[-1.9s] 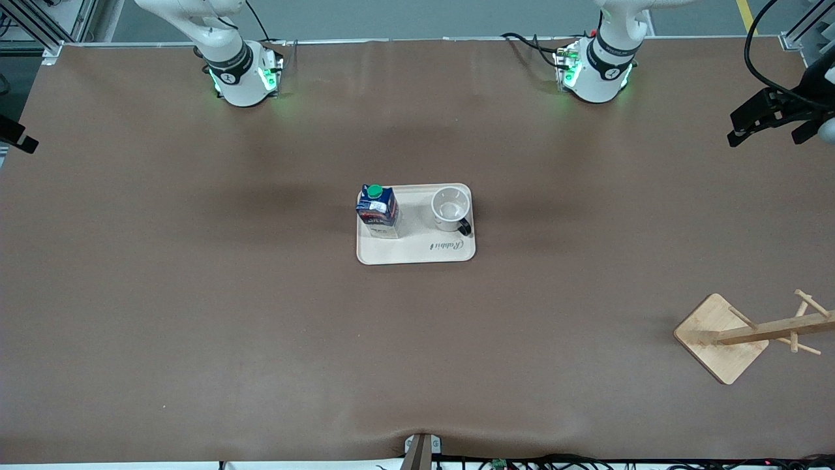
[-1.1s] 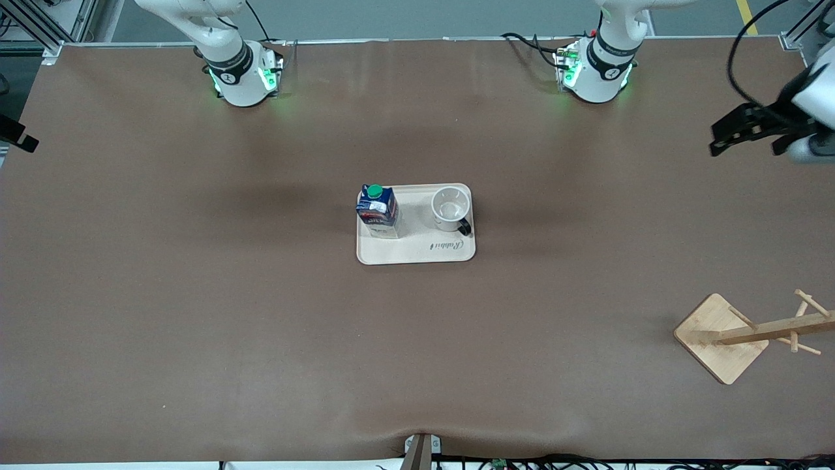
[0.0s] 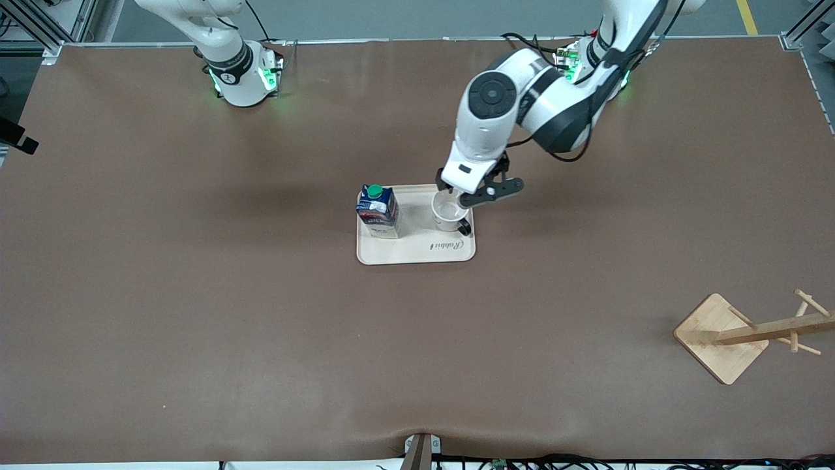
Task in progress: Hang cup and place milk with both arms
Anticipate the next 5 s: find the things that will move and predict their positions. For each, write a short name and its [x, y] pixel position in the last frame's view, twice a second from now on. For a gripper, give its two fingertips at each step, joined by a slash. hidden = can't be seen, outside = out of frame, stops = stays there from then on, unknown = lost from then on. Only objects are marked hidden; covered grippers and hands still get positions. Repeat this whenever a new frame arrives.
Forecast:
blue milk carton with green cap: [378, 210] [378, 210] [378, 210] [378, 210] [378, 210] [378, 210] [378, 210] [378, 210] [379, 211] [372, 213] [349, 218]
white smiley mug with black handle: [451, 209] [451, 209] [448, 210] [457, 211] [529, 212] [600, 214] [684, 213] [764, 216] [783, 239] [781, 262] [776, 274]
robot's left gripper: [451, 188]/[487, 177] [445, 197]/[478, 184] [450, 197]/[467, 186] [457, 198]/[459, 196] [482, 190]/[485, 189] [591, 204]/[594, 202] [715, 203]/[719, 202] [802, 203]/[806, 203] [811, 235]/[815, 235] [814, 264]/[818, 264] [807, 272]/[811, 273]
robot's right gripper: outside/[34, 148] [4, 143]/[57, 155] [39, 164]/[91, 172] [66, 180]/[117, 186] [132, 197]/[178, 200] [227, 201]/[272, 206] [303, 206]/[345, 213] [348, 196]/[386, 205] [358, 197]/[395, 206] [363, 204]/[389, 211] [327, 206]/[352, 215]

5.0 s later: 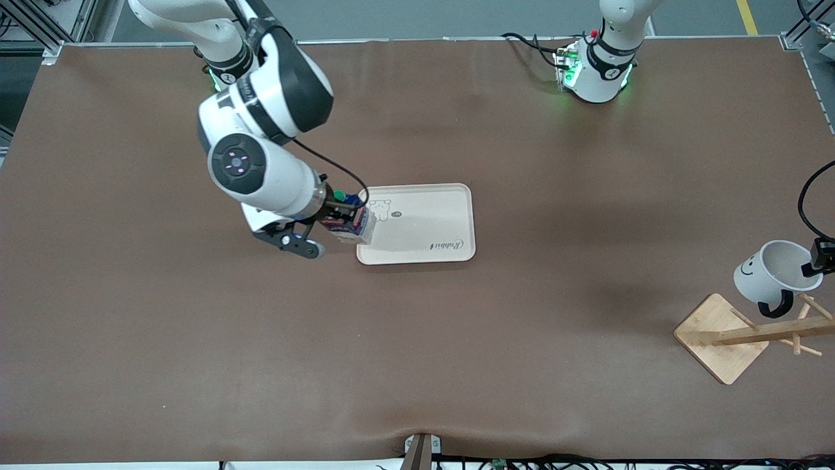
blue milk carton with green cap: [348, 218] [282, 221] [209, 218] [168, 220] [162, 221] [167, 220] [170, 218] stops
white smiley mug with black handle: [776, 274] [786, 275] [801, 275] [788, 300] [782, 302] [781, 308] stops
robot's left gripper: [807, 272]/[811, 273] [817, 274]/[821, 274] outside [834, 280]/outside [790, 281]/[832, 282] [762, 254]/[812, 248] [769, 239]/[824, 234] [774, 212]/[834, 206] [757, 179]/[815, 173] [753, 157]/[808, 151] [757, 156]/[811, 149]
robot's right gripper: [325, 207]/[350, 216] [249, 212]/[274, 222] [165, 210]/[191, 218] [124, 213]/[149, 218] [123, 215]/[146, 219] [132, 214]/[154, 218] [134, 212]/[155, 217] [135, 211]/[158, 216] [130, 208]/[162, 216] [110, 194]/[146, 201] [47, 206]/[96, 212]

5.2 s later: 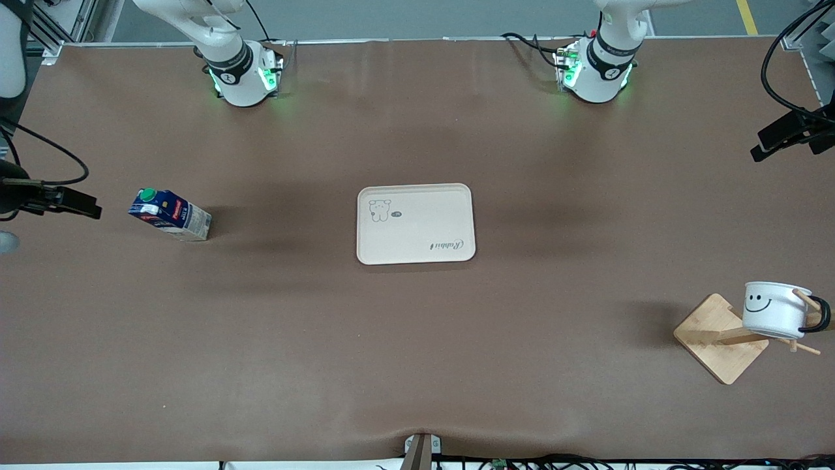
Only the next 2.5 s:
robot's left gripper: [756, 157]/[810, 150] [739, 156]/[794, 151] [735, 156]/[790, 151] [736, 156]/[792, 151] [741, 155]/[798, 151] [742, 155]/[799, 151]
robot's right gripper: [45, 210]/[97, 214] [44, 219]/[98, 221] outside/[57, 178] outside/[52, 121] outside/[41, 117] outside/[42, 117]

